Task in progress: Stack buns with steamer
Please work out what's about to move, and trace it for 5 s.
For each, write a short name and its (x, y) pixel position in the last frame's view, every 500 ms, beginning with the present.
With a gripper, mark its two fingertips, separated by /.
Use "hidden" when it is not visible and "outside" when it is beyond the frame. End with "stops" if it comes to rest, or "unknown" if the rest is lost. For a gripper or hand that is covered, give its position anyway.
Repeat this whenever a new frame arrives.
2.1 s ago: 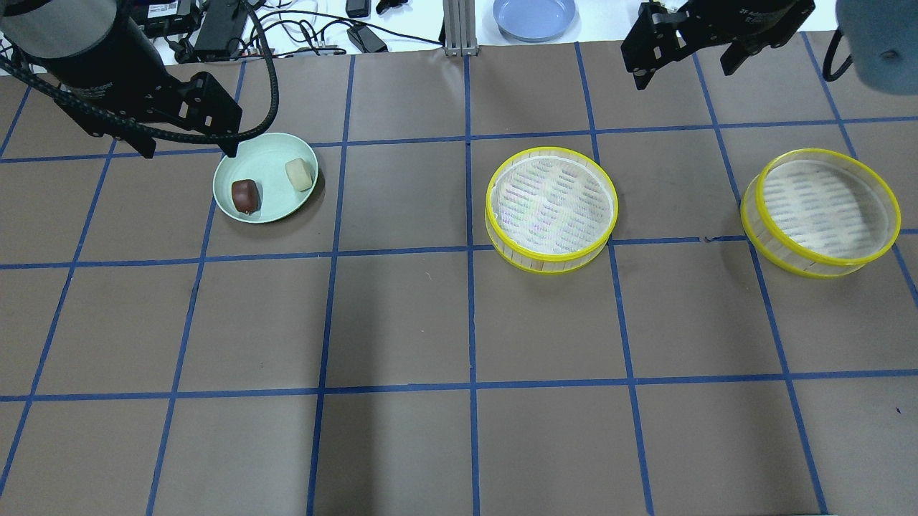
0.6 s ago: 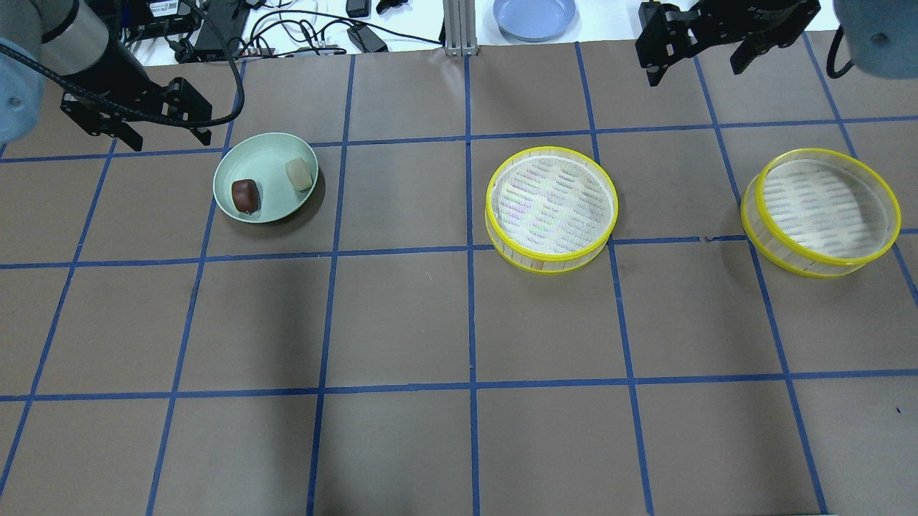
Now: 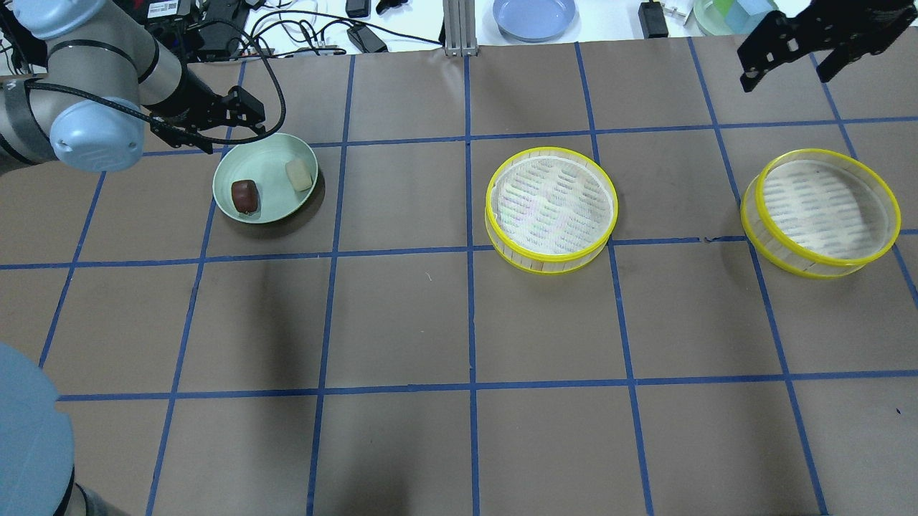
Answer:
white bun: (298, 173) (298, 173) (298, 173) (298, 173) (303, 159) (355, 143) (448, 133) (516, 173) (542, 221) (554, 215) hidden
yellow-rimmed steamer basket: (821, 212) (821, 212) (821, 212) (821, 212) (819, 214) (818, 204) (820, 184) (780, 171) (750, 173) (736, 169) (689, 172)
robot's left gripper: (212, 149)/(261, 134) (240, 159)/(282, 142) (273, 168)/(307, 147) (285, 175)/(310, 161) (290, 156)/(295, 153) (340, 124)/(345, 121) (437, 119)/(440, 117) (523, 174)/(526, 171) (535, 206)/(548, 195) (490, 181)/(531, 146) (390, 140)/(434, 112)
robot's right gripper: (745, 84)/(816, 75) (832, 102)/(895, 89) (853, 131)/(903, 114) (845, 165)/(887, 148) (855, 178)/(877, 168) (866, 180)/(870, 178) (882, 157)/(886, 155) (847, 140)/(852, 139) (818, 153)/(823, 152) (807, 153)/(812, 152) (749, 149)/(754, 148)

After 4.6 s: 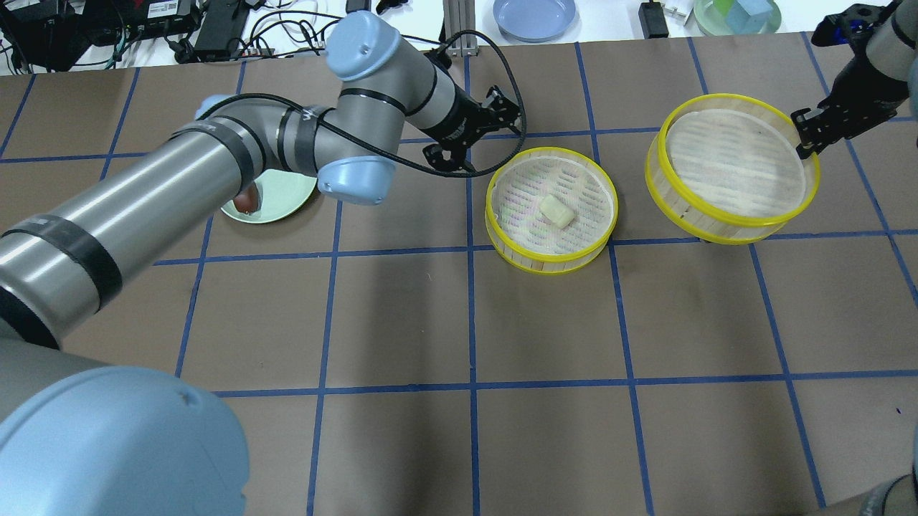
brown bun: (245, 195) (245, 195) (245, 195) (245, 195) (246, 194) (247, 194) (247, 185) (246, 164) (258, 150) (269, 147) (272, 144)
yellow-rimmed steamer basket: (733, 168) (676, 173) (618, 178) (561, 183) stops
robot's left gripper: (473, 167)/(514, 132) (357, 139)/(404, 116) (240, 150)/(293, 145) (217, 182)/(266, 179) (225, 191)/(270, 188) (238, 199)/(269, 196) (246, 187)/(255, 187) (245, 159)/(252, 158) (259, 147)/(264, 145) (271, 144)/(276, 142) (274, 141)/(279, 140)
robot's right gripper: (800, 151)/(805, 151) (723, 152)/(729, 152) (625, 171)/(630, 171) (622, 175)/(627, 175) (636, 175)/(641, 175) (626, 180)/(631, 180) (622, 179)/(628, 179) (612, 180)/(638, 180) (609, 191)/(644, 191) (611, 200)/(648, 199) (607, 219)/(644, 218)

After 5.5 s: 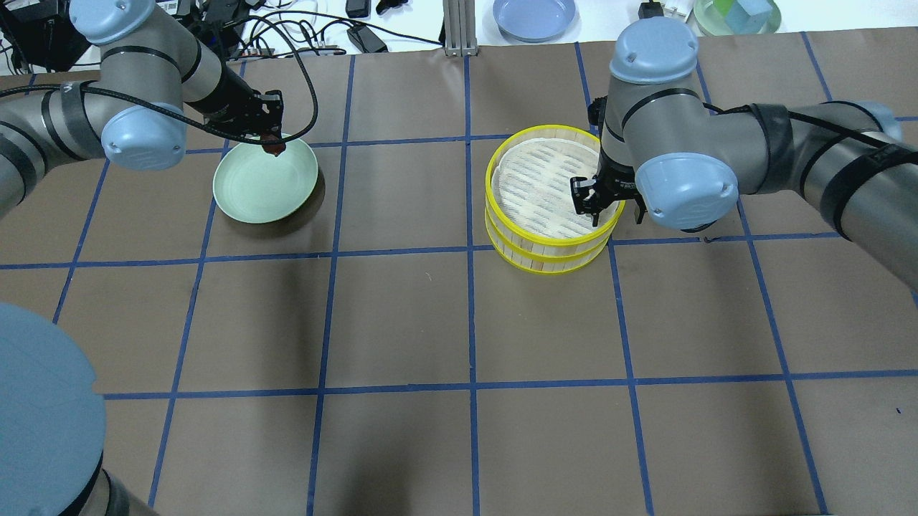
brown bun: (273, 142) (266, 142) (260, 142) (278, 139) (354, 135) (421, 152) (487, 169) (519, 189) (523, 207) stops
robot's left gripper: (273, 138)/(278, 136) (270, 137)/(275, 135) (259, 138)/(265, 137) (270, 136)/(275, 134) (352, 130)/(357, 127) (459, 142)/(465, 139) (514, 168)/(520, 164) (510, 183)/(542, 161) (510, 187)/(555, 151) (470, 169)/(518, 138) (351, 138)/(406, 121)
robot's right gripper: (596, 219)/(636, 217) (607, 183)/(655, 178) (603, 148)/(663, 144) (627, 158)/(696, 151) stops

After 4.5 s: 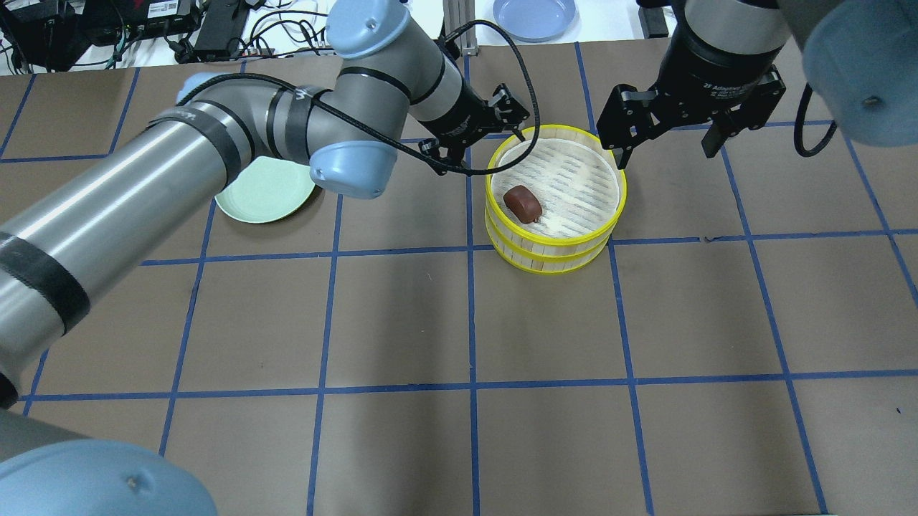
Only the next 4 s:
robot's left gripper: (476, 171)/(523, 139) (357, 139)/(412, 121) (238, 132)/(304, 123) (190, 164)/(264, 157) (183, 176)/(259, 169) (184, 180)/(260, 174) (183, 180)/(258, 176) (184, 184)/(258, 181) (187, 191)/(260, 188)
robot's right gripper: (621, 161)/(701, 152) (621, 161)/(701, 151) (621, 161)/(701, 151) (622, 161)/(702, 151) (637, 148)/(718, 142) stops

